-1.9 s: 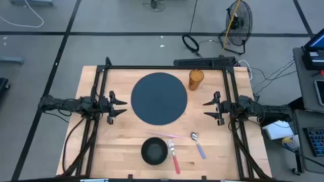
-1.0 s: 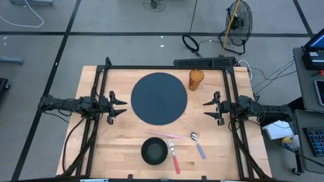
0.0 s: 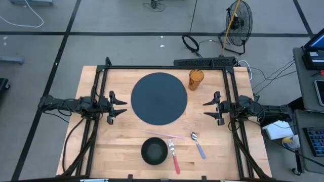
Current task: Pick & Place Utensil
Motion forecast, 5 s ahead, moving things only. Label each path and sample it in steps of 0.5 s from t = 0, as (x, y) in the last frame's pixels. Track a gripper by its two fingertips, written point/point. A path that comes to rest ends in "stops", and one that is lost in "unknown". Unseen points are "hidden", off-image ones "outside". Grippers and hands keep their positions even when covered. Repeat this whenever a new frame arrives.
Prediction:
robot's left gripper: (127, 104)/(127, 110) (127, 104)/(127, 110) (127, 104)/(127, 110) (127, 104)/(127, 110) (126, 102)/(125, 107) (126, 98)/(127, 103) (127, 100)/(127, 107) (124, 95)/(124, 102) (138, 106)/(137, 113) (144, 119)/(142, 126) (147, 126)/(146, 132)
robot's right gripper: (204, 113)/(203, 106) (204, 113)/(203, 106) (204, 113)/(203, 106) (204, 113)/(203, 106) (209, 109)/(207, 102) (210, 105)/(209, 98) (207, 107)/(206, 100) (207, 103)/(207, 94) (197, 106)/(196, 99) (192, 116)/(190, 108) (190, 119)/(190, 112)

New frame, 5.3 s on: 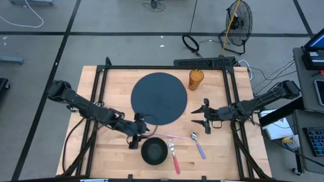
black bowl: (154, 151) (154, 151) (154, 151) (152, 152) (150, 152) (148, 149) (149, 131) (149, 112) (149, 98) stops
robot's left gripper: (150, 131)/(149, 138) (152, 133)/(152, 139) (152, 136)/(152, 143) (152, 137)/(152, 141) (152, 140)/(151, 140) (152, 138)/(152, 138) (151, 128)/(151, 128) (147, 100)/(147, 100) (146, 85)/(146, 86) (144, 88)/(144, 89) (144, 87)/(145, 88)

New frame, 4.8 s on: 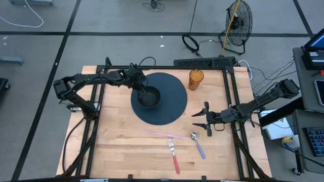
robot's left gripper: (145, 87)/(145, 87) (144, 86)/(145, 88) (143, 84)/(145, 88) (142, 81)/(144, 85) (142, 99)/(143, 102) (142, 111)/(142, 114) (142, 115)/(142, 119) (145, 124)/(144, 128) (149, 131)/(148, 134) (147, 129)/(146, 132) (142, 130)/(141, 134)
robot's right gripper: (192, 123)/(192, 116) (192, 123)/(192, 116) (192, 123)/(192, 116) (192, 123)/(192, 116) (194, 130)/(192, 123) (195, 136)/(194, 130) (195, 141)/(195, 136) (197, 142)/(198, 137) (198, 143)/(199, 138) (183, 153)/(182, 148) (176, 158)/(173, 153)

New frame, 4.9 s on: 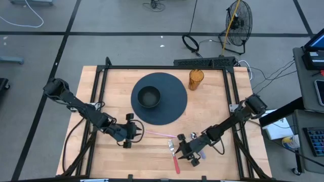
red-handled fork: (174, 157) (174, 157) (174, 157) (174, 157) (171, 156) (167, 153) stops
robot's right gripper: (177, 159)/(175, 154) (173, 155)/(170, 150) (173, 154)/(170, 151) (174, 156)/(171, 153) (173, 153)/(171, 149) (169, 148)/(168, 144) (170, 152)/(168, 148) (170, 149)/(169, 147) (169, 153)/(166, 148) (168, 154)/(165, 148) (166, 151)/(165, 150)

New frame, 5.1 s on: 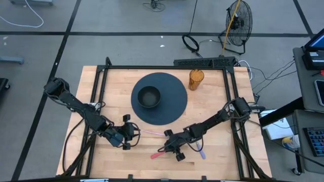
red-handled fork: (166, 151) (160, 148) (158, 143) (156, 139) (156, 139) (156, 139) (156, 139) (156, 139) (154, 138) (152, 136) (148, 133)
robot's left gripper: (141, 131)/(141, 134) (141, 129)/(141, 133) (141, 128)/(141, 132) (141, 128)/(141, 132) (145, 133)/(145, 137) (155, 135)/(154, 139) (158, 134)/(158, 141) (157, 134)/(156, 142) (153, 134)/(152, 138) (149, 135)/(148, 138) (146, 134)/(146, 136)
robot's right gripper: (166, 151)/(165, 150) (159, 147)/(159, 146) (153, 137)/(153, 136) (154, 140)/(153, 137) (159, 139)/(157, 132) (182, 128)/(182, 121) (191, 131)/(191, 124) stops

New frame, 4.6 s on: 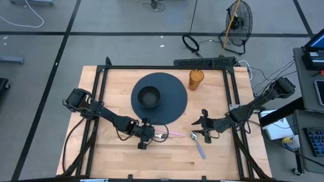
black bowl: (149, 97) (149, 97) (149, 97) (149, 97) (149, 97) (149, 97) (149, 97) (149, 97) (144, 96) (139, 95) (140, 95)
red-handled fork: (151, 135) (146, 133) (143, 130) (142, 127) (140, 119) (138, 109) (136, 100) (135, 93) stops
robot's left gripper: (148, 134)/(148, 138) (145, 133)/(145, 134) (143, 128)/(142, 130) (143, 127)/(143, 128) (144, 121)/(144, 122) (140, 108)/(140, 110) (138, 98)/(138, 100) (136, 91)/(135, 92) (136, 91)/(136, 91) (137, 91)/(137, 91) (135, 88)/(135, 88)

